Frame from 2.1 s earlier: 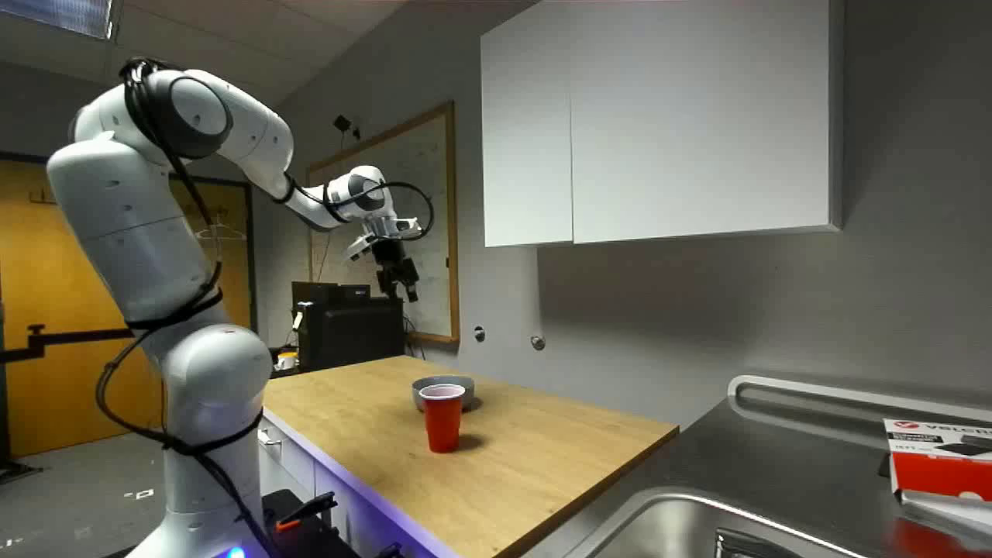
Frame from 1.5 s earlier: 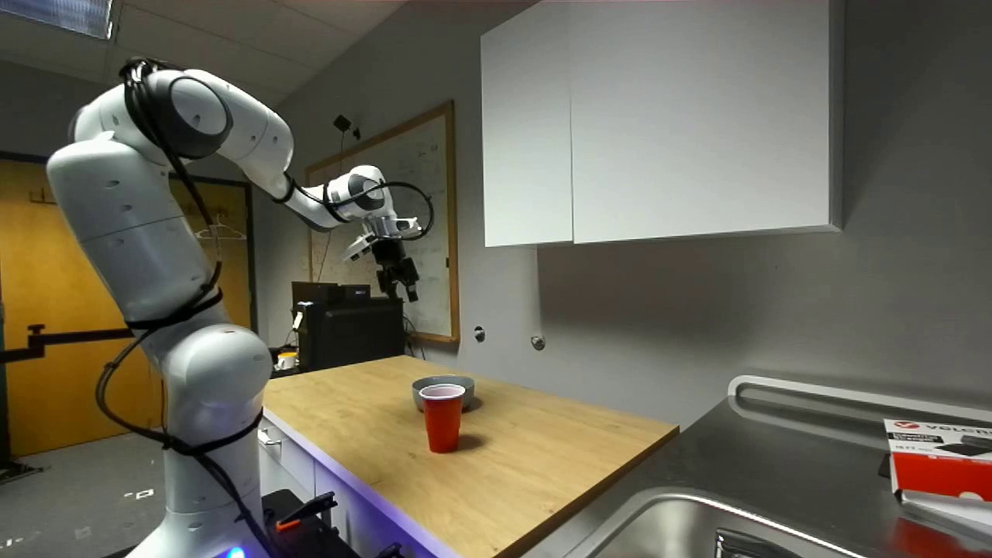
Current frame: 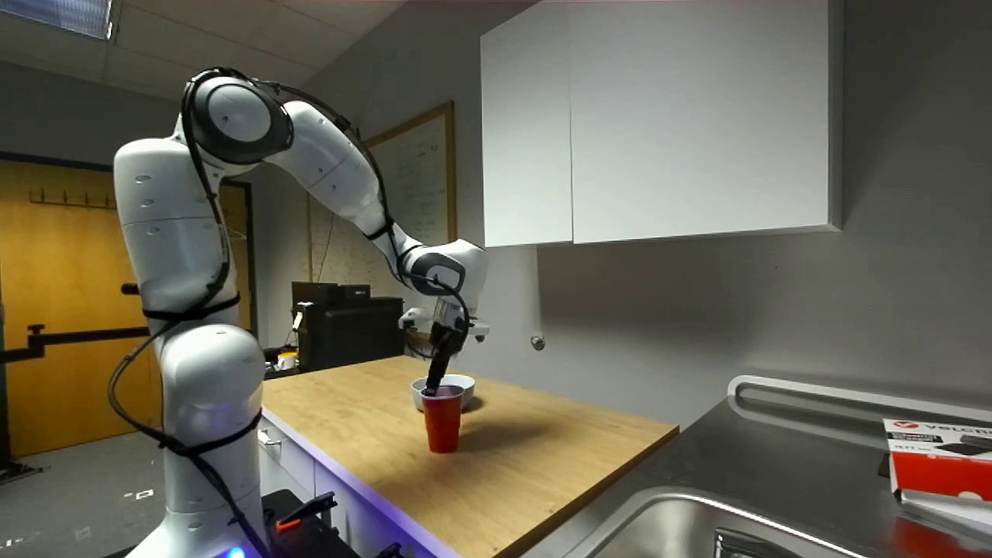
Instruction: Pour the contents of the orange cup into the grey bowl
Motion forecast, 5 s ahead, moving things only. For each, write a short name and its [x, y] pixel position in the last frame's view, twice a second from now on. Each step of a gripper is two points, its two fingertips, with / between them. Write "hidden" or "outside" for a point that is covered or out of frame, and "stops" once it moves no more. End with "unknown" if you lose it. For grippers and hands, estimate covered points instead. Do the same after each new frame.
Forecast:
gripper: [428, 402]/[433, 388] [430, 409]/[439, 393] [437, 383]/[445, 366] [431, 393]/[443, 376] [411, 417]/[426, 400] [411, 427]/[422, 416] [420, 422]/[421, 420] [433, 378]/[434, 378] [439, 332]/[441, 333] [444, 344]/[452, 347] [434, 383]/[446, 379]

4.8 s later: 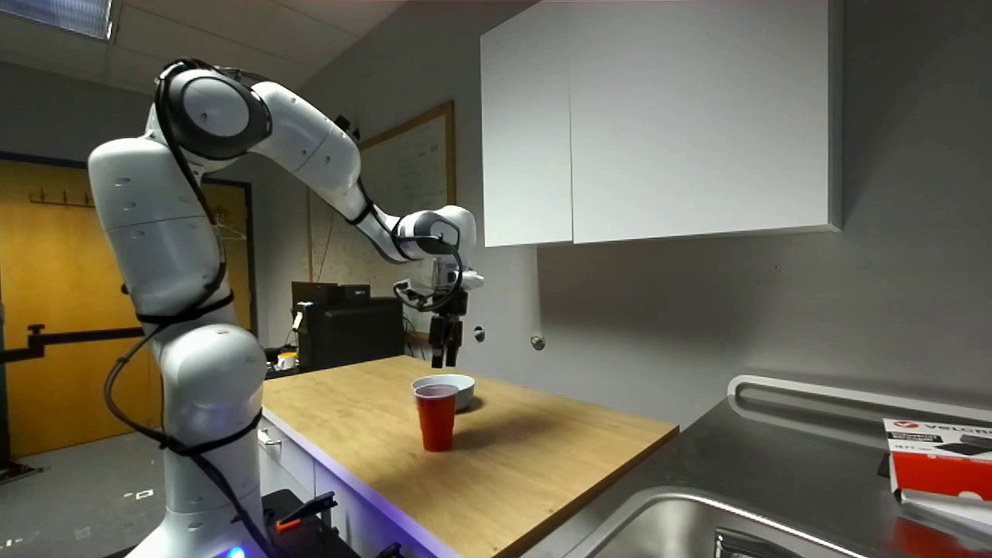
orange plastic cup: [437, 417] [437, 417] [429, 414] [437, 418] [451, 414] [464, 380] [464, 329] [452, 316] [449, 318] stops
gripper: [439, 367]/[451, 366] [426, 404]/[440, 397] [429, 420]/[441, 413] [436, 424]/[438, 423] [443, 421]/[444, 420] [460, 369]/[461, 369] [463, 308]/[464, 309] [450, 295]/[451, 296] [446, 305]/[446, 307] stops

